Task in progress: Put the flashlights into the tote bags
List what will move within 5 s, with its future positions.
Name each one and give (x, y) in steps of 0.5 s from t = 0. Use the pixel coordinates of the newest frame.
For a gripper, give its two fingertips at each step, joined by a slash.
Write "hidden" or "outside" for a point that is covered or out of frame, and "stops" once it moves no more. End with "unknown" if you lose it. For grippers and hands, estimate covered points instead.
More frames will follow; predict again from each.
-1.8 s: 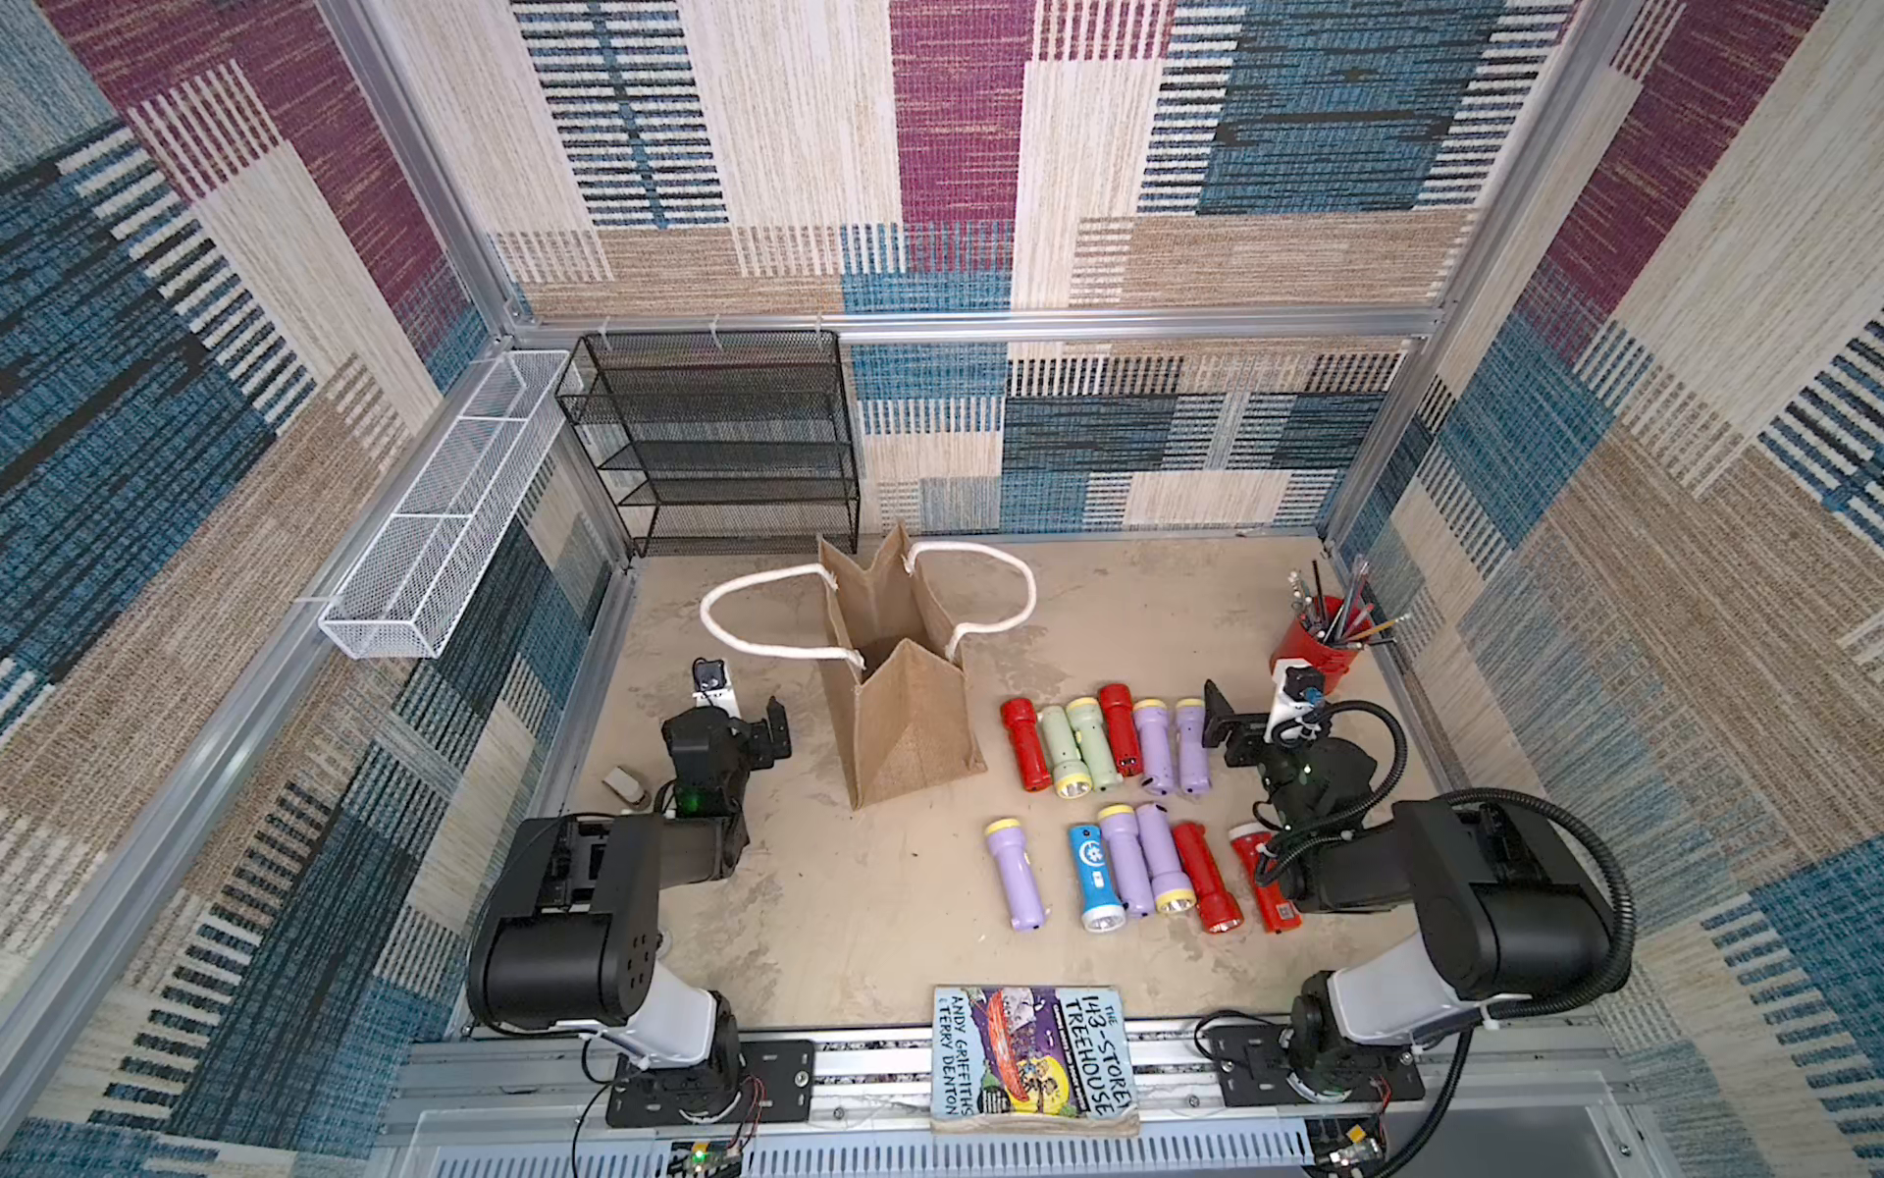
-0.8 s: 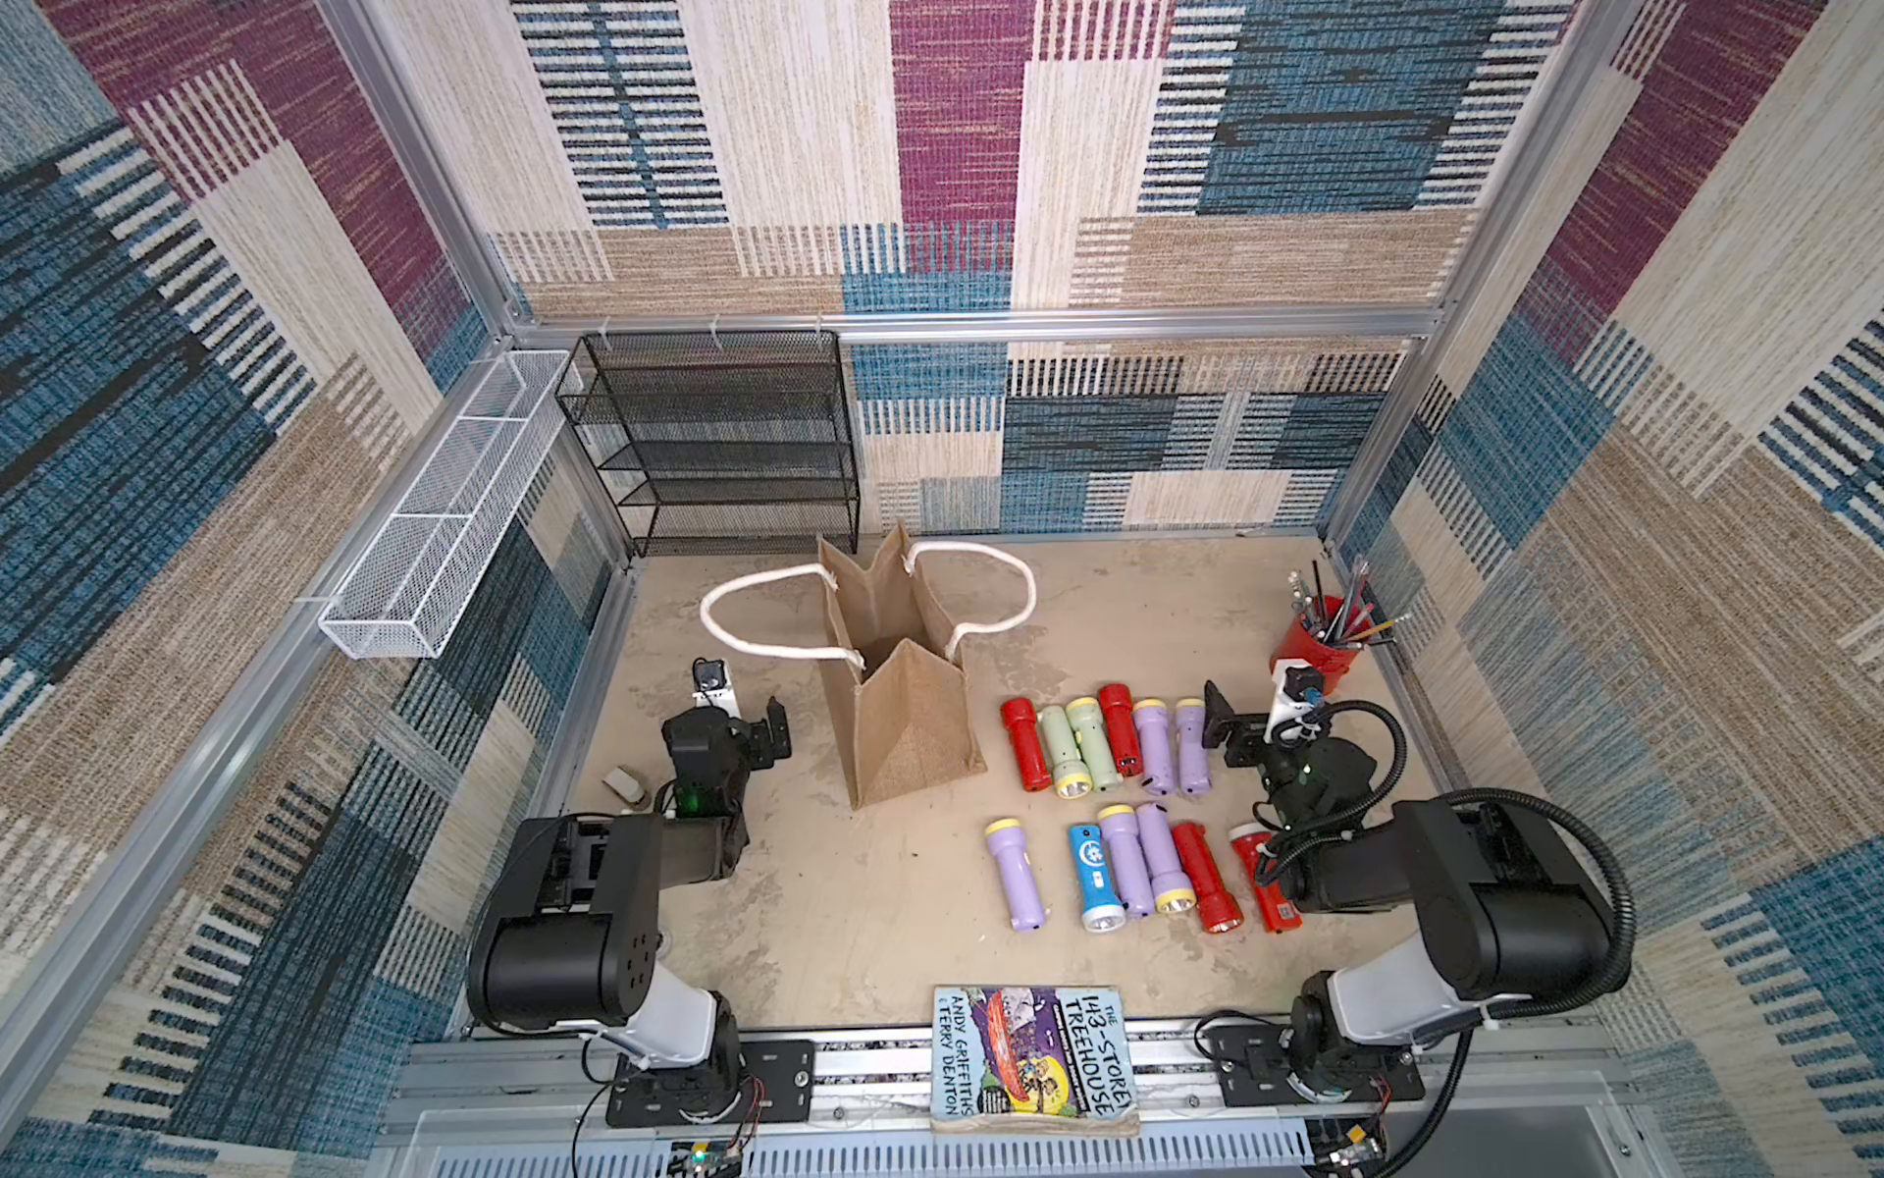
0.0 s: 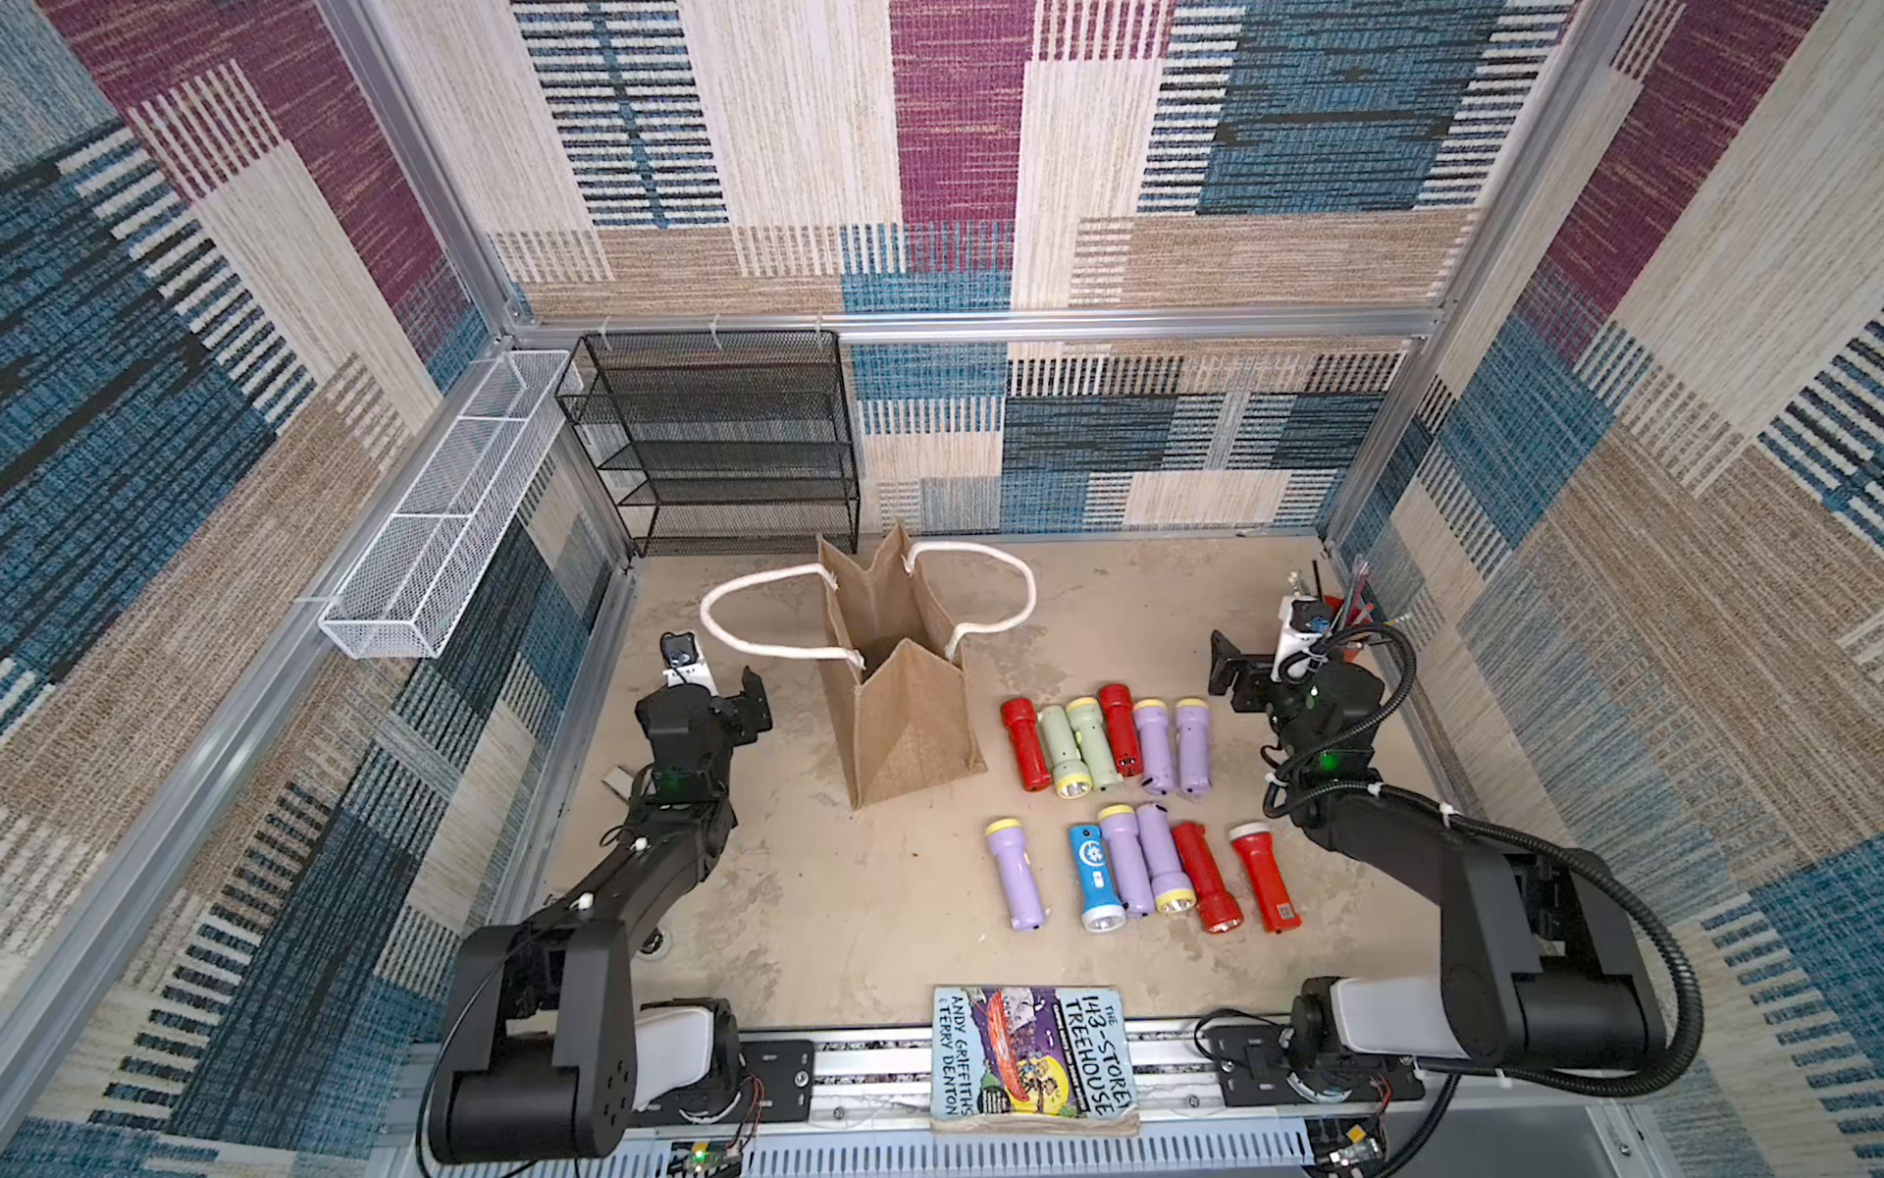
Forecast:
brown tote bag: (892, 669) (892, 669) (892, 669) (892, 669) (892, 672) (892, 679) (884, 724) (883, 754) stops
robot's left gripper: (671, 687)/(743, 671) (613, 725)/(674, 680) (605, 719)/(652, 684) (731, 608)/(786, 588) (804, 617)/(854, 604) (840, 650)/(841, 649) (832, 694)/(834, 694) (834, 731)/(836, 731) stops
robot's right gripper: (1217, 633)/(1291, 633) (1257, 579)/(1337, 591) (1256, 583)/(1332, 600) (1254, 597)/(1327, 615) (1256, 612)/(1328, 632) (1259, 620)/(1330, 643) (1256, 645)/(1312, 672) (1237, 751)/(1288, 790) (1249, 825)/(1304, 873) (1233, 842)/(1290, 885) (1236, 832)/(1291, 876)

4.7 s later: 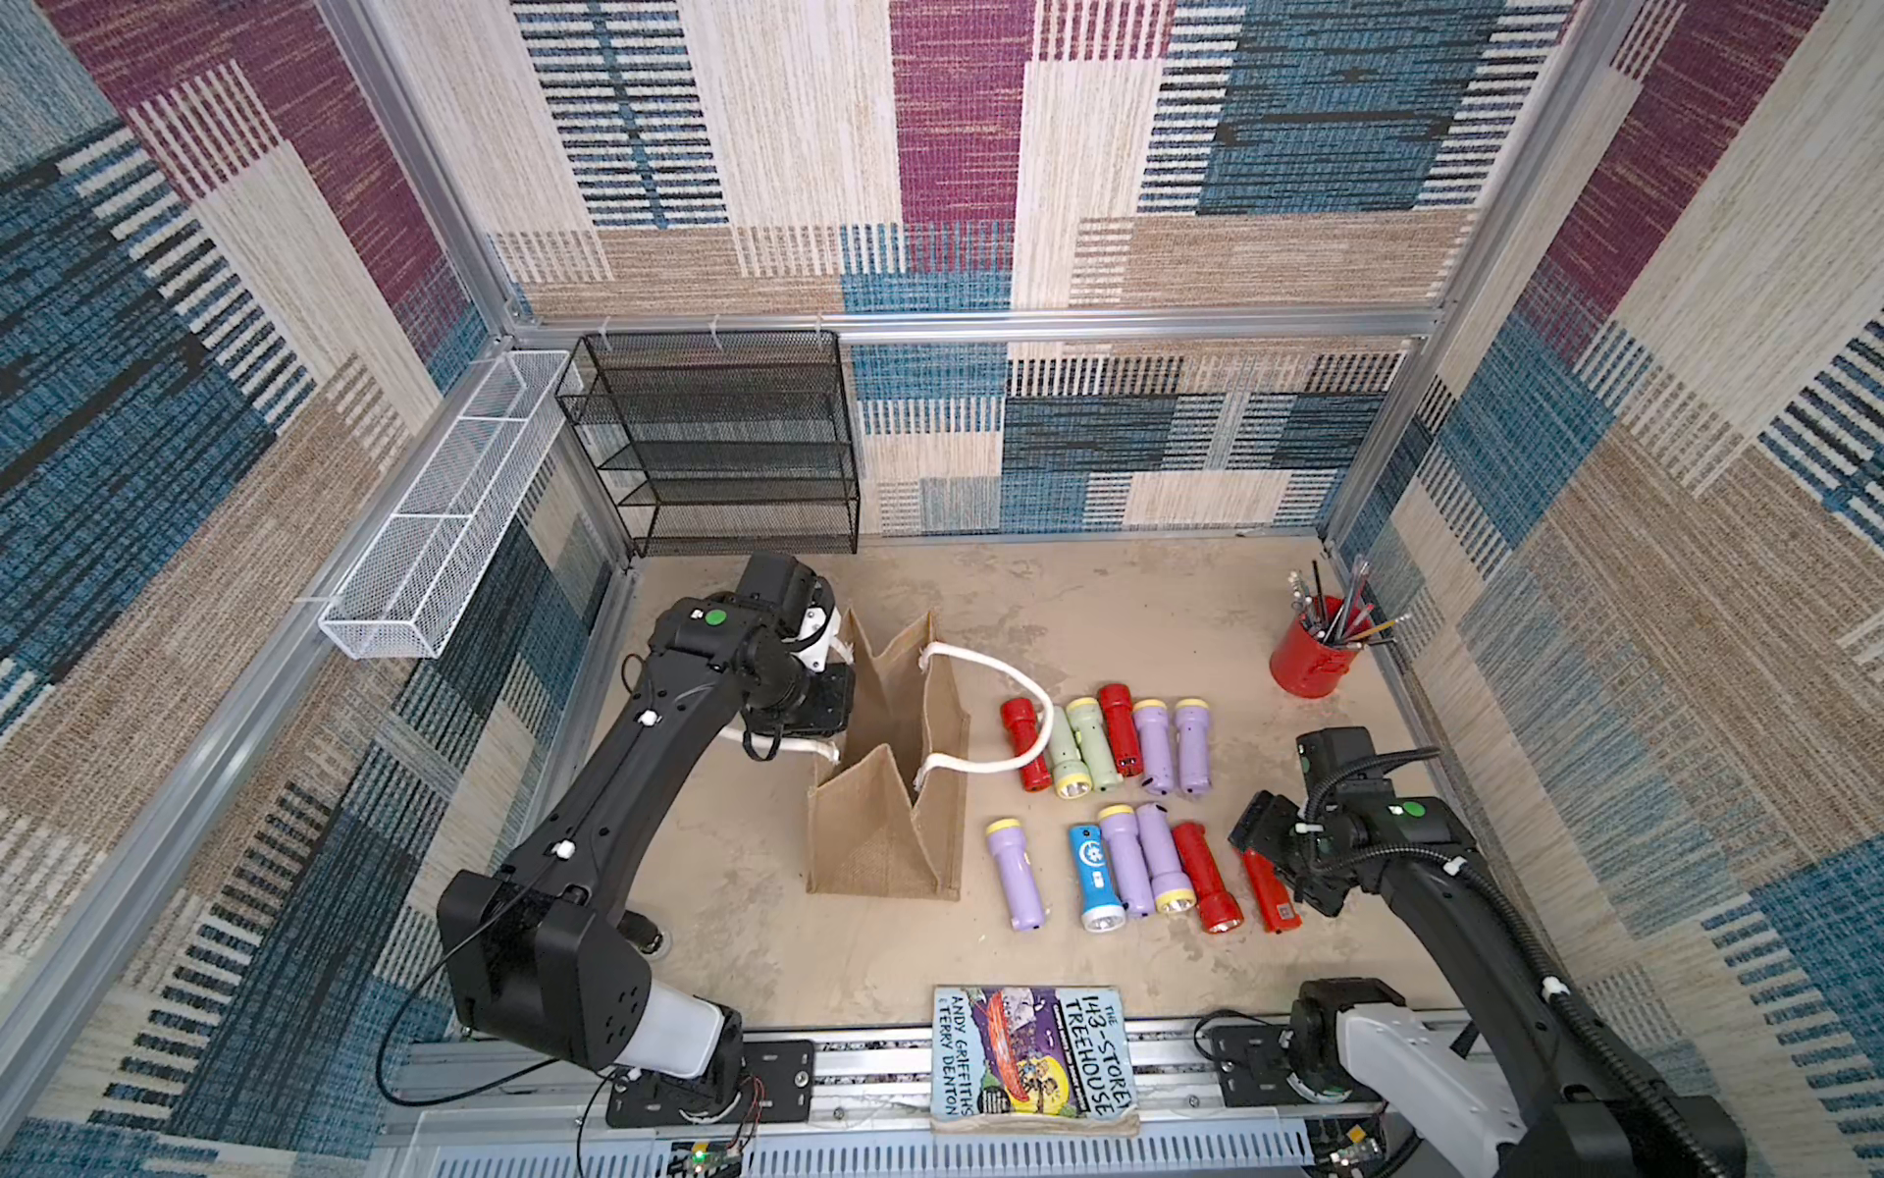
red flashlight with white rim: (1266, 875) (1266, 875) (1248, 878) (1242, 875) (1242, 872) (1242, 832) (1234, 762) (1153, 654) (964, 654) (911, 692) (907, 712)
robot's right gripper: (1233, 836)/(1289, 880) (1230, 838)/(1286, 881) (1213, 858)/(1263, 894) (1216, 861)/(1257, 890) (1222, 862)/(1256, 886) (1230, 823)/(1255, 841) (1219, 746)/(1243, 761) (1137, 636)/(1156, 644) (930, 648)/(949, 646) (887, 694)/(907, 695) (860, 712)/(883, 711)

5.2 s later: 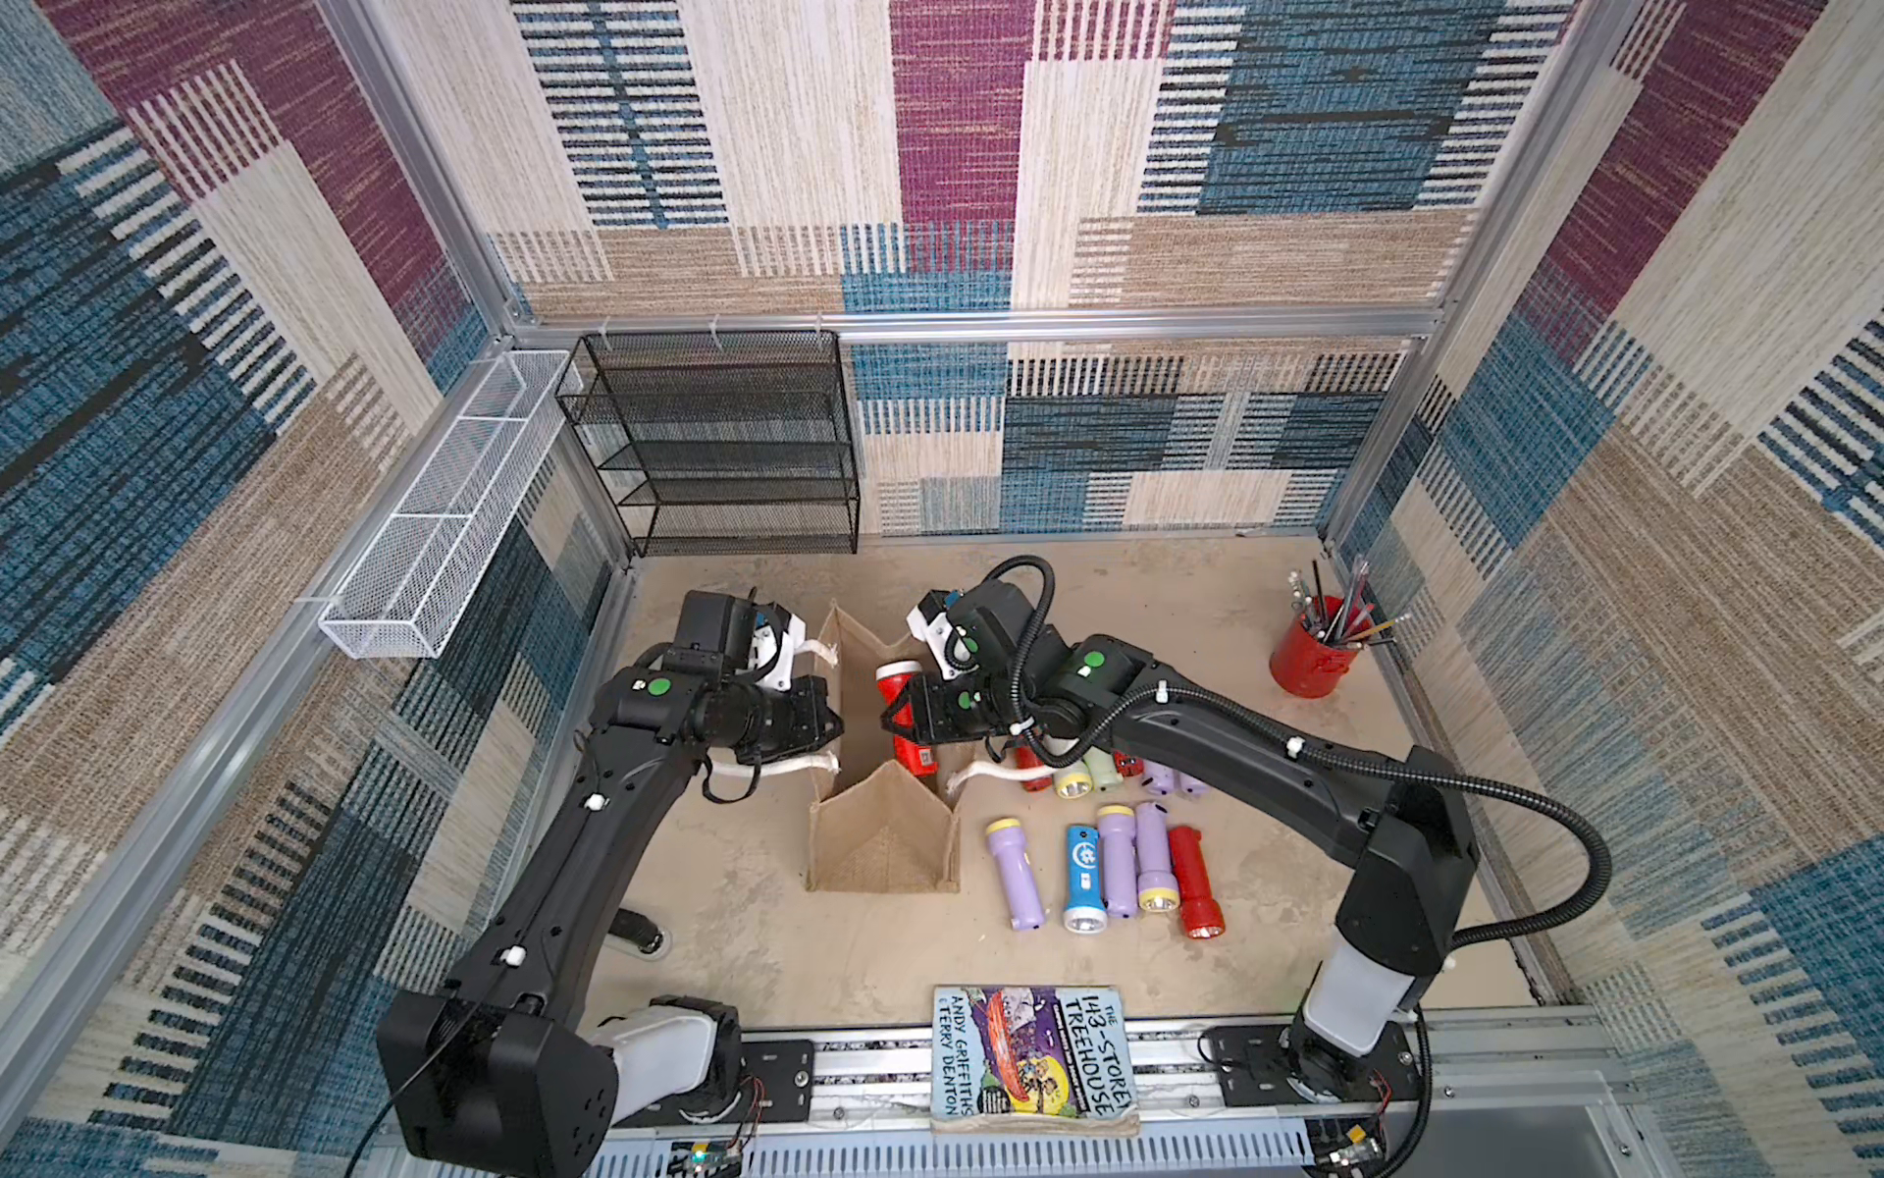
brown tote bag: (886, 757) (876, 774) (853, 807) (843, 809) (853, 788) (874, 776) (874, 771) (880, 763) (889, 746) (889, 729) (880, 724)
red flashlight with white rim: (907, 719) (895, 733) hidden hidden hidden (889, 777) (889, 774) hidden hidden (918, 751) (914, 748)
robot's left gripper: (840, 727)/(842, 726) (851, 733)/(853, 733) (850, 752)/(852, 751) (848, 750)/(850, 749) (849, 749)/(851, 749) (856, 745)/(857, 744) (854, 739)/(855, 738) (855, 735)/(857, 735) (820, 715)/(822, 714) (771, 707)/(773, 706) (779, 708)/(780, 708)
robot's right gripper: (884, 723)/(908, 722) (857, 751)/(881, 747) (858, 801)/(882, 795) (856, 784)/(898, 773) (850, 748)/(900, 736) (857, 747)/(912, 731) (849, 669)/(908, 652) (923, 719)/(962, 705) (995, 682)/(997, 682) (1007, 691)/(1010, 691) (978, 674)/(1022, 672)

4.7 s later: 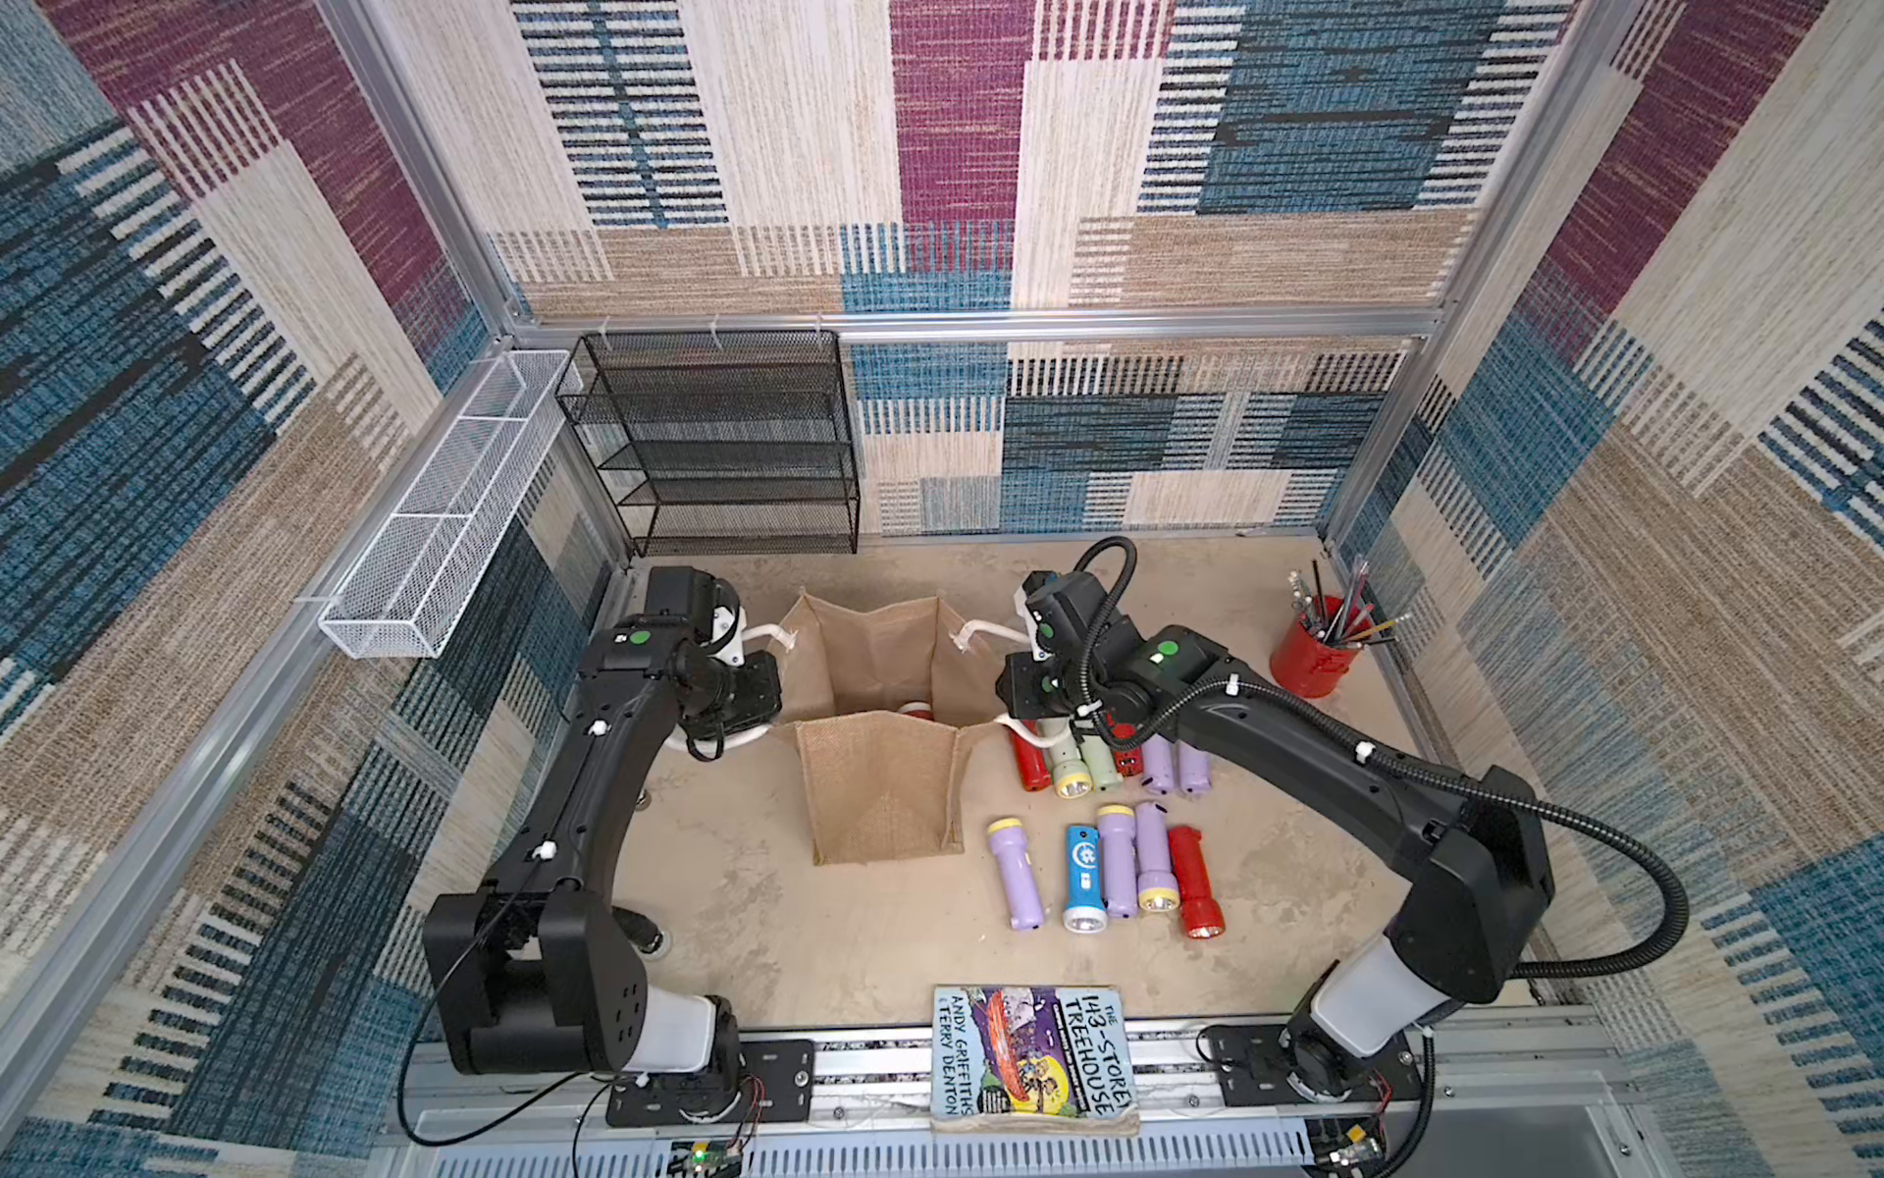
purple flashlight: (1192, 745) (1192, 745) (1192, 745) (1192, 745) (1192, 747) (1194, 750) (1207, 669) (1055, 565) (971, 587) (916, 639) (874, 687)
robot's left gripper: (773, 708)/(775, 707) (785, 705)/(786, 704) (791, 700)/(793, 699) (800, 697)/(801, 696) (804, 696)/(805, 695) (804, 696)/(805, 695) (803, 696)/(805, 695) (830, 696)/(831, 695) (855, 697)/(857, 696) stops
robot's right gripper: (998, 686)/(1020, 685) (975, 643)/(1026, 641) (1146, 650)/(1208, 665) (1186, 738)/(1241, 755) (1175, 754)/(1217, 762) (1181, 761)/(1210, 765) (1191, 694)/(1218, 700) (1036, 564)/(1062, 567) (833, 592)/(859, 588) (839, 674)/(863, 669) (872, 724)/(895, 713)

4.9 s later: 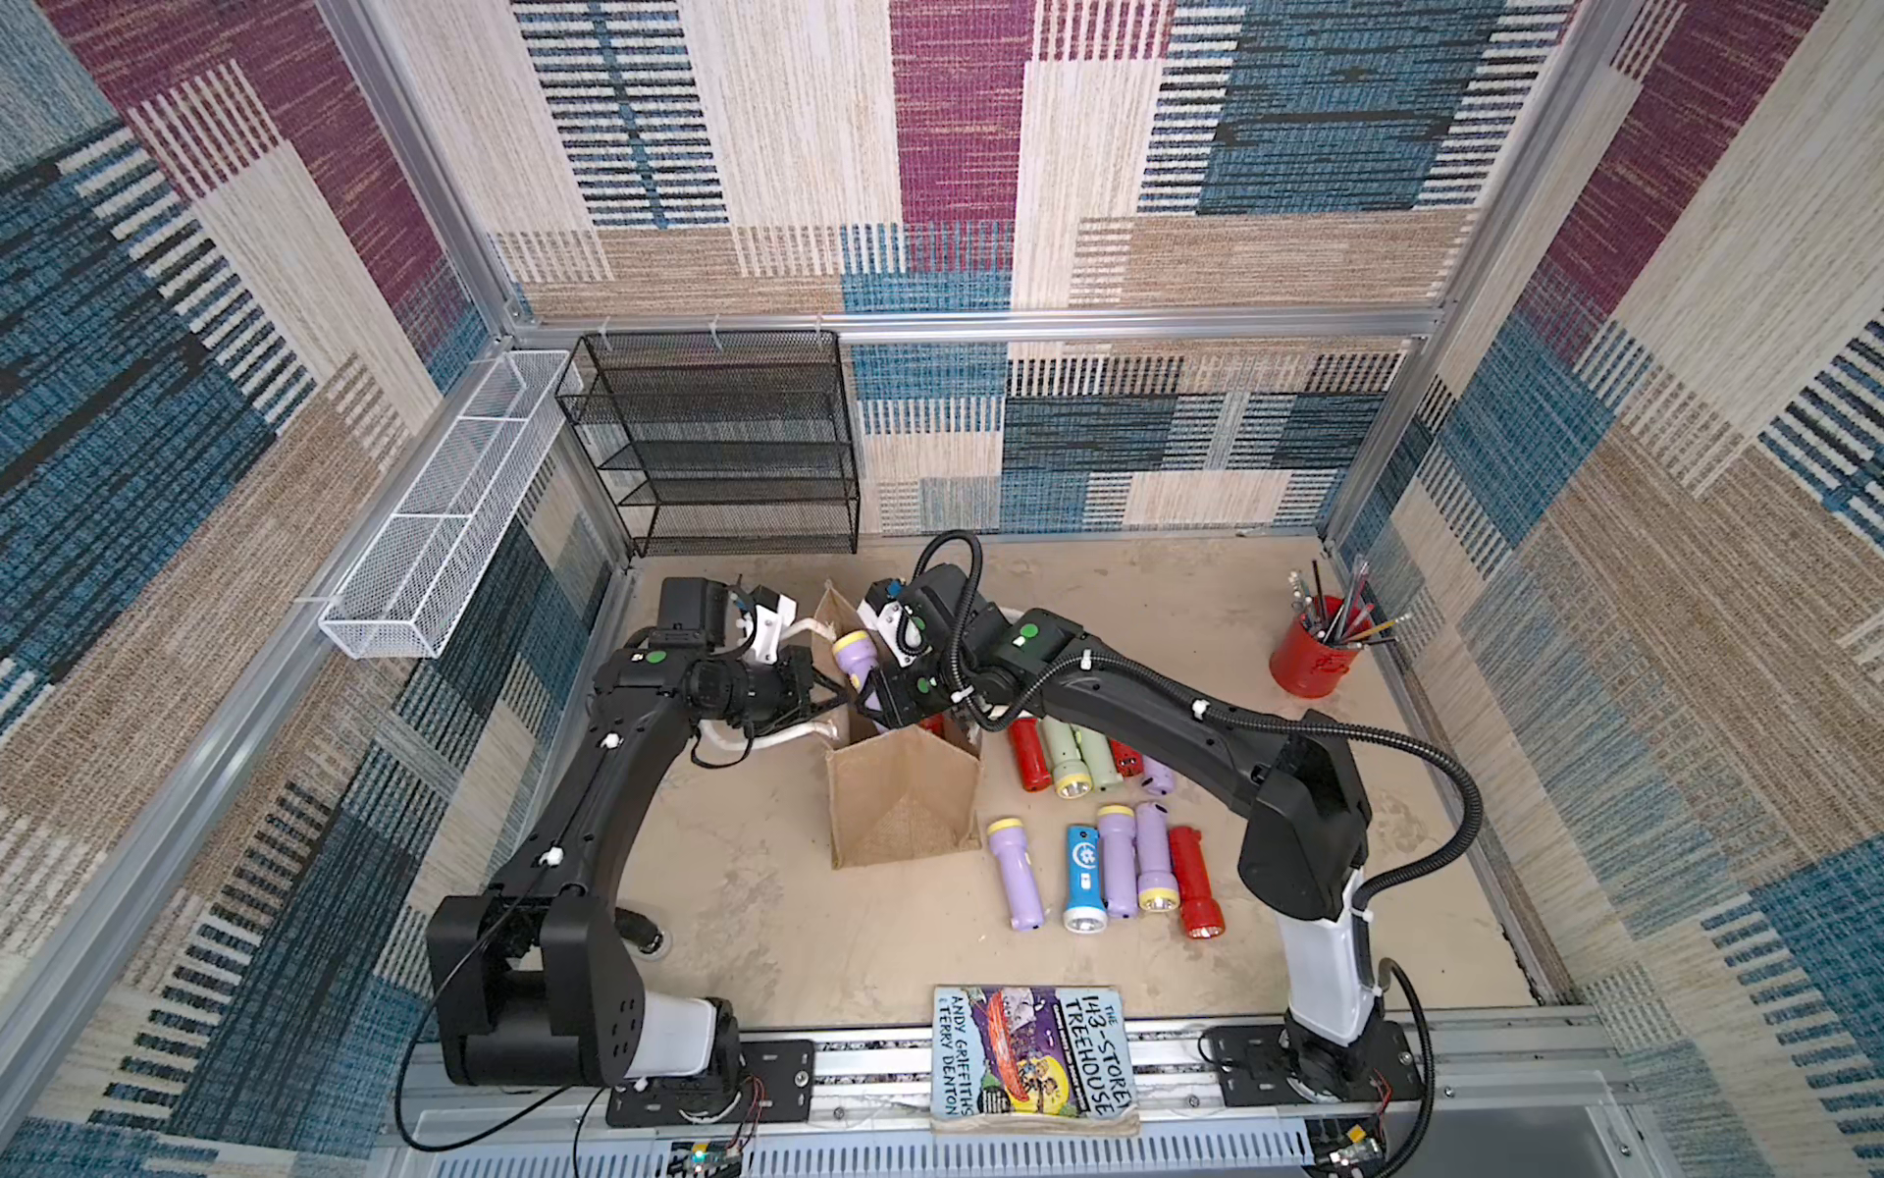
purple flashlight: (871, 680) (884, 715) (895, 742) hidden hidden hidden hidden hidden hidden hidden hidden
robot's right gripper: (858, 708)/(882, 699) (888, 754)/(911, 742) (891, 775)/(914, 765) (885, 786)/(919, 771) (875, 765)/(917, 744) (863, 717)/(911, 692) (877, 644)/(928, 618) (1133, 608)/(1200, 615) (1183, 711)/(1242, 732) (1164, 742)/(1210, 757) (1155, 744)/(1197, 756)

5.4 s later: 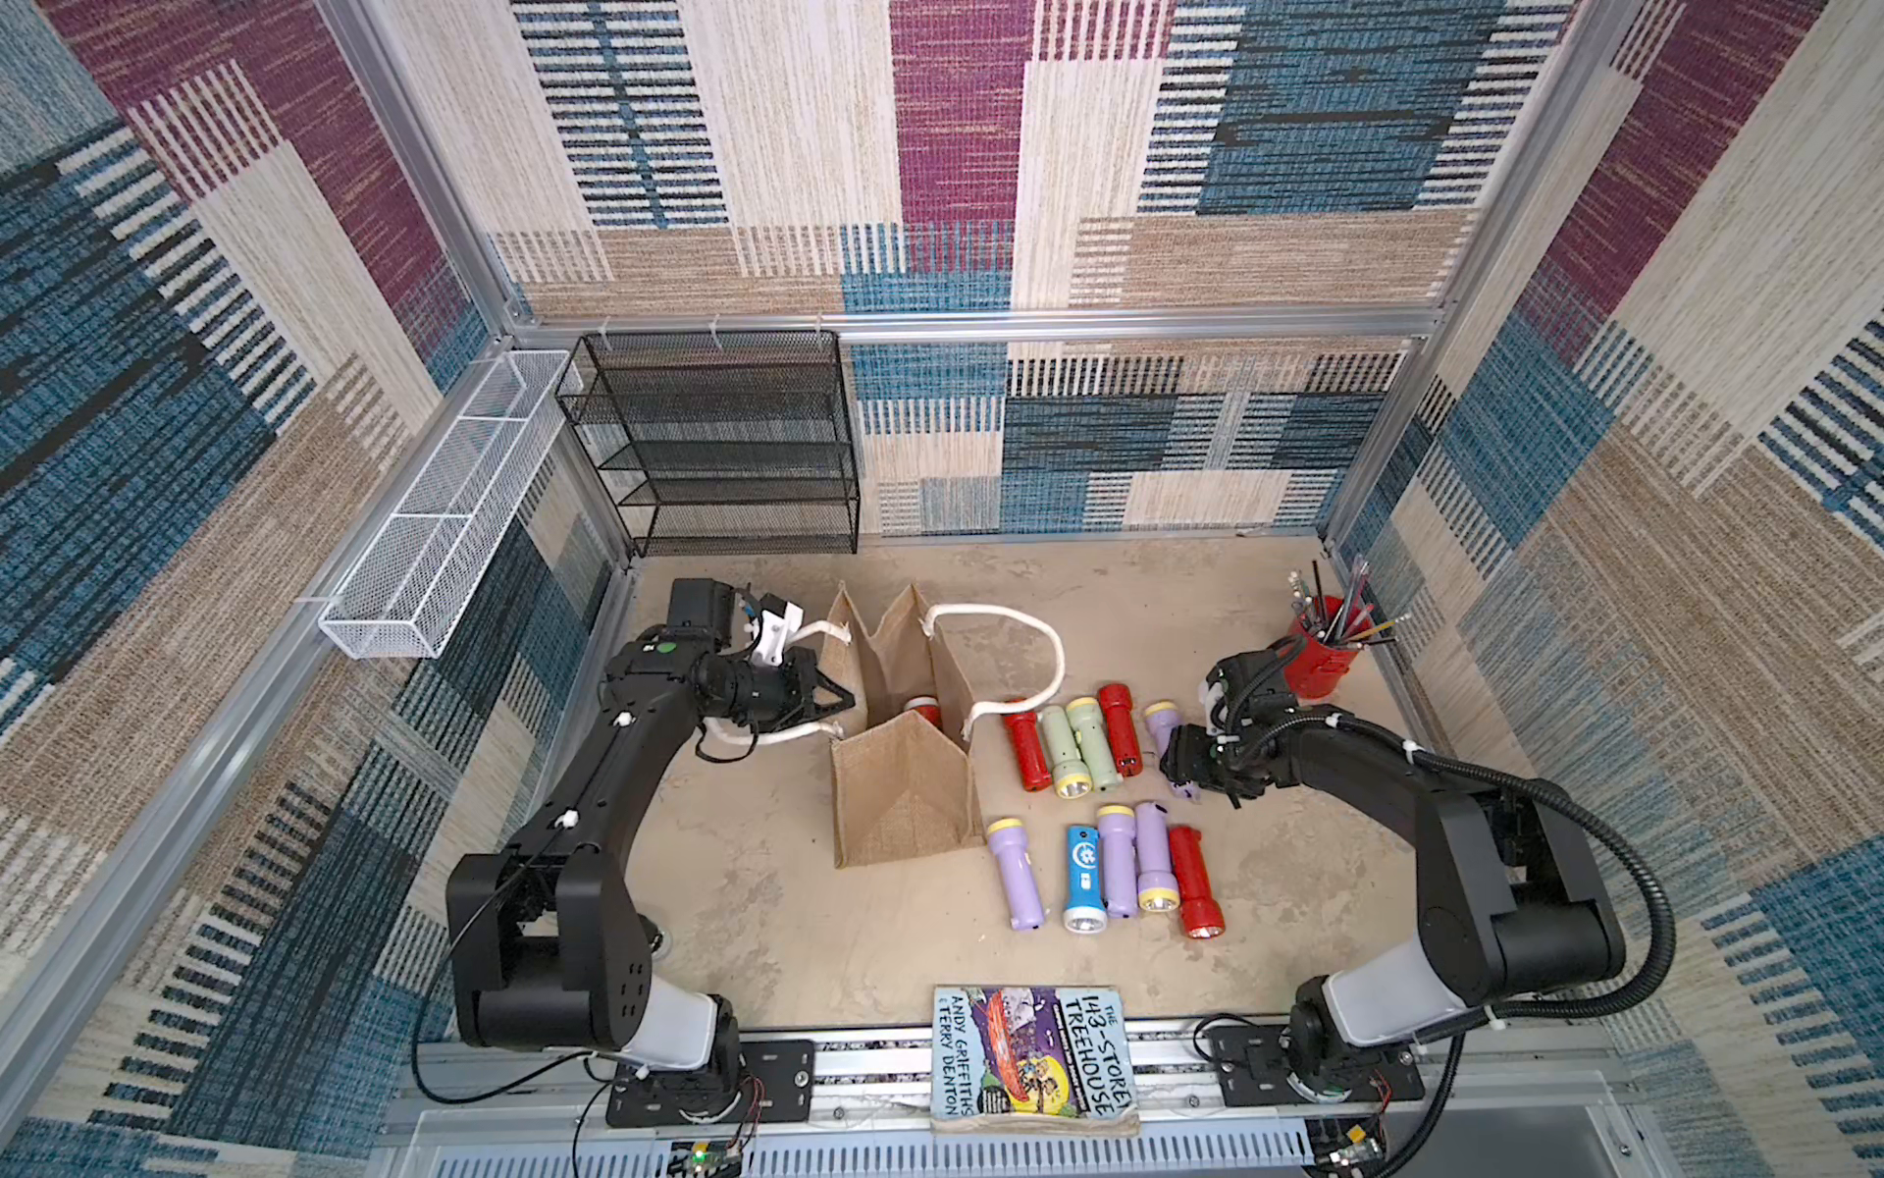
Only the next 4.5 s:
red flashlight with white rim: (924, 739) (924, 739) (924, 739) (924, 739) (924, 739) (924, 739) (924, 739) hidden (891, 743) (886, 745)
purple flashlight: (1174, 748) (1180, 748) (1185, 750) (1171, 701) (1074, 593) (925, 588) (890, 669) (925, 707) (928, 719) (924, 727)
robot's right gripper: (1162, 766)/(1204, 776) (1165, 764)/(1202, 769) (1169, 769)/(1196, 772) (1159, 731)/(1186, 734) (1062, 588)/(1085, 588) (885, 614)/(904, 608) (883, 704)/(903, 694) (929, 731)/(951, 719) (933, 751)/(956, 740) (913, 752)/(954, 729)

